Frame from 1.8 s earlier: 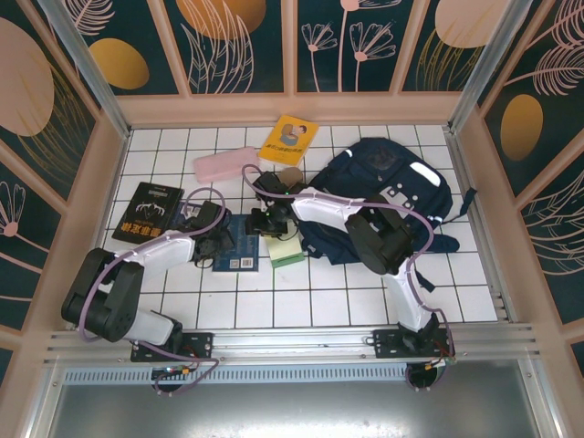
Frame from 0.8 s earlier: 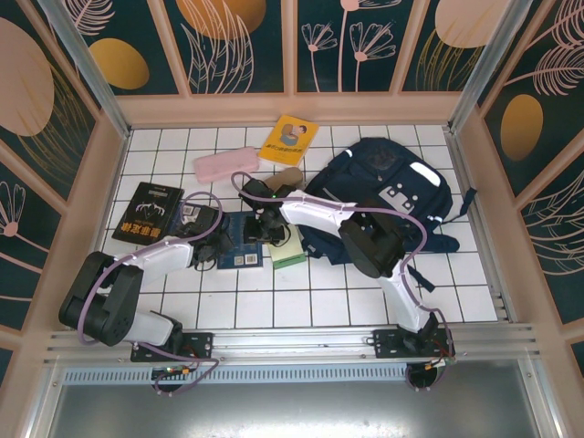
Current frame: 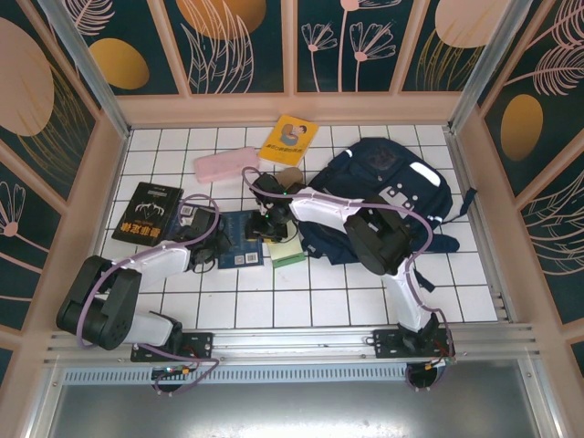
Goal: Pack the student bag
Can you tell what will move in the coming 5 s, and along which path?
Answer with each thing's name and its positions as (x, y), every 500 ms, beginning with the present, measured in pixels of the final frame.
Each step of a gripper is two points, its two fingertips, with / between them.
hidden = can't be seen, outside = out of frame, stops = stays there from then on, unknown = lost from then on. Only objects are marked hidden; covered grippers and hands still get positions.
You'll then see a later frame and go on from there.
dark navy book: (189, 231) (188, 232) (188, 232) (186, 233) (184, 234) (182, 235) (177, 236) stops
black book with orange title: (148, 214) (148, 214) (148, 214) (146, 214) (144, 214) (141, 214) (138, 214) stops
robot's right gripper: (250, 239)/(263, 241) (253, 238)/(267, 238) (249, 238)/(262, 239) (246, 229)/(257, 233) (244, 228)/(254, 230) (240, 224)/(248, 226) (242, 223)/(251, 225) (240, 217)/(249, 220) (241, 219)/(247, 224) (241, 222)/(247, 224) (247, 228)/(261, 227)

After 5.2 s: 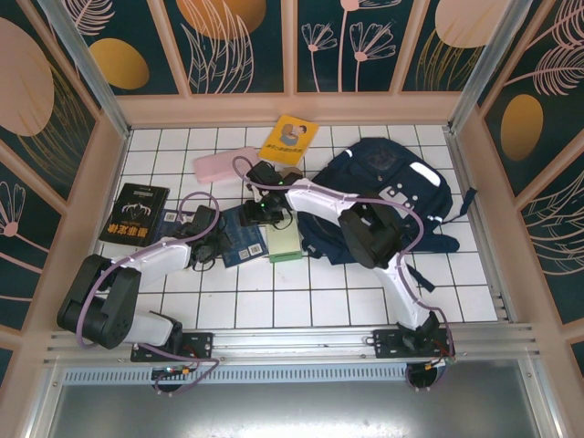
blue book with white barcodes: (240, 235) (240, 235) (238, 236) (239, 235) (240, 232) (239, 228) (242, 216) (264, 182) (280, 158) (282, 153) (279, 153)
robot's left gripper: (217, 247)/(222, 244) (217, 247)/(222, 244) (215, 248)/(220, 245) (216, 246)/(220, 243) (217, 242)/(221, 239) (217, 241)/(221, 239) (216, 241)/(221, 237) (220, 203)/(237, 191) (249, 162)/(254, 150) (260, 151)/(261, 143) (261, 143)/(261, 142)
robot's right gripper: (245, 224)/(260, 222) (244, 223)/(259, 221) (241, 225)/(253, 225) (239, 218)/(252, 218) (253, 205)/(266, 204) (236, 218)/(249, 217) (237, 224)/(240, 225) (262, 179)/(264, 180) (285, 155)/(286, 157) (281, 147)/(281, 148) (280, 142)/(283, 146)

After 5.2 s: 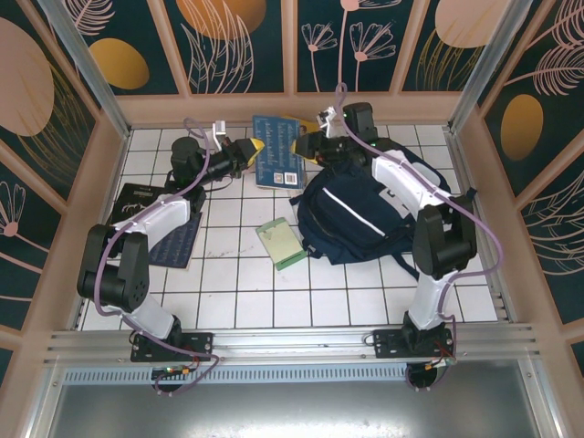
blue book with white barcodes: (278, 152) (277, 154) (276, 155) (277, 157) (287, 162) (297, 166) (306, 170) hidden hidden hidden hidden
navy backpack: (374, 201) (374, 201) (375, 201) (374, 200) (368, 194) (362, 188) (357, 181) (351, 177) (350, 179) (356, 188) (362, 197)
brown glasses case: hidden hidden hidden (286, 181) hidden hidden hidden hidden (276, 173) stops
robot's left gripper: (261, 146)/(261, 145) (257, 149)/(257, 148) (257, 151)/(257, 150) (257, 151)/(258, 150) (252, 152)/(253, 152) (254, 157)/(254, 156) (295, 166)/(296, 165) (328, 157)/(328, 156) (347, 171)/(353, 163) (314, 172)/(332, 154) (257, 170)/(280, 152)
robot's right gripper: (292, 150)/(300, 154) (329, 212)/(342, 212) (329, 220)/(347, 217) (339, 223)/(343, 222) (329, 180)/(329, 180) (337, 156)/(337, 156) (339, 143)/(339, 143) (336, 135)/(336, 135) (335, 134)/(336, 135) (340, 143)/(341, 143) (341, 176)/(342, 176)

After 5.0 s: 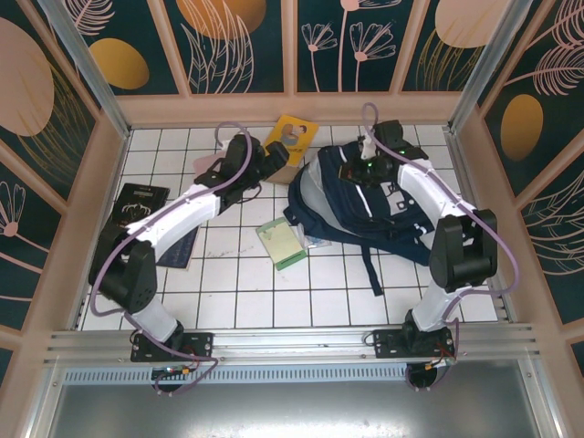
dark navy book: (173, 238) (186, 234) (199, 230) (206, 227) (206, 227) (216, 227) (240, 224) (238, 225) (228, 230) (223, 233) (227, 232)
robot's left gripper: (258, 170)/(281, 152) (185, 207)/(202, 196) (195, 228)/(202, 220) (227, 210)/(232, 199) (179, 220)/(190, 207) (191, 234)/(199, 222) (218, 237)/(226, 225) (219, 236)/(228, 225) (222, 217)/(229, 209) (209, 228)/(218, 219) (202, 240)/(210, 231)
robot's right gripper: (341, 176)/(342, 176) (309, 173)/(328, 177) (279, 167)/(300, 169) (267, 172)/(283, 174) (239, 197)/(254, 196) (238, 207)/(251, 206) (251, 214)/(262, 212) (251, 214)/(259, 214) (251, 213)/(258, 213) (248, 216)/(255, 216) (243, 225)/(251, 224)

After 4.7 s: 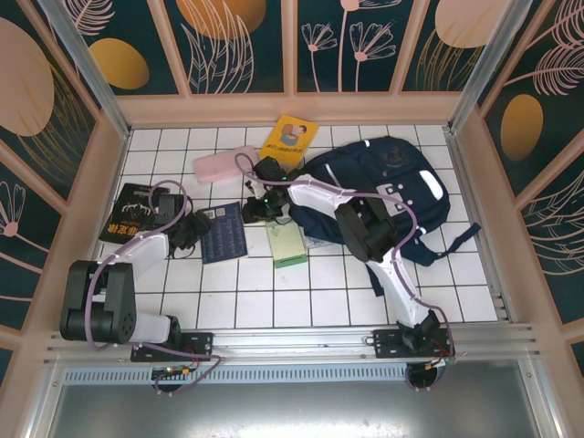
dark navy book: (223, 233) (231, 232) (235, 229) (237, 227) (238, 221) (237, 212) (237, 204) (244, 186) (277, 161) (316, 161) (327, 164)
navy backpack: (370, 193) (370, 193) (370, 193) (370, 193) (370, 194) (371, 194) (372, 194) (369, 193) (359, 182) stops
robot's left gripper: (196, 234)/(206, 224) (209, 240)/(216, 231) (216, 240)/(221, 233) (227, 226)/(231, 220) (226, 223)/(227, 222) (224, 208)/(225, 207) (226, 204)/(227, 203) (230, 193)/(231, 191) (269, 165)/(269, 163) (312, 165)/(313, 163) (321, 170)/(322, 169)
robot's right gripper: (246, 222)/(253, 221) (245, 225)/(253, 224) (253, 221)/(257, 221) (254, 220)/(258, 220) (258, 210)/(268, 209) (315, 183)/(330, 183) (325, 200)/(340, 199) (334, 186)/(335, 186) (343, 149)/(344, 149) (351, 140)/(351, 140) (351, 139)/(351, 139)

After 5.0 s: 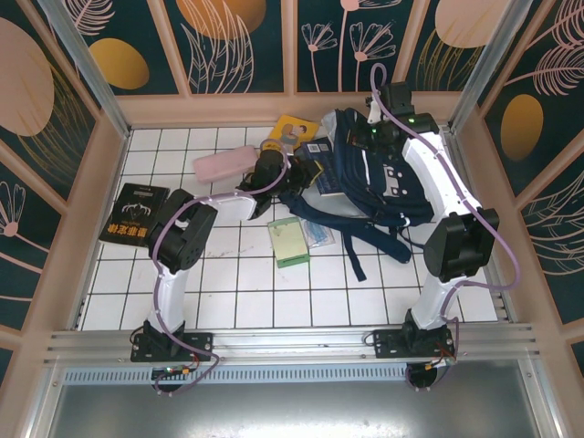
black book with orange title: (134, 214) (134, 214) (134, 214) (134, 214) (134, 214) (134, 214) (162, 222) (190, 230) (207, 235) stops
navy backpack: (359, 178) (356, 177) (356, 177) (356, 182) (352, 190) stops
robot's left gripper: (320, 170)/(321, 169) (351, 168)/(352, 167) (348, 183)/(363, 171) (305, 168)/(326, 154) (221, 174)/(246, 158) (142, 211)/(165, 188) (145, 218)/(161, 195) (199, 222)/(208, 199) (224, 229)/(236, 204) (188, 238)/(199, 225) (188, 245)/(196, 237)
robot's right gripper: (351, 139)/(352, 139) (347, 139)/(347, 139) (348, 138)/(349, 138) (346, 148)/(347, 148) (332, 167)/(333, 167) (327, 173)/(327, 173) (324, 179)/(325, 179) (320, 177)/(329, 178) (294, 169)/(305, 170) (252, 188)/(262, 187) (232, 207)/(241, 205)

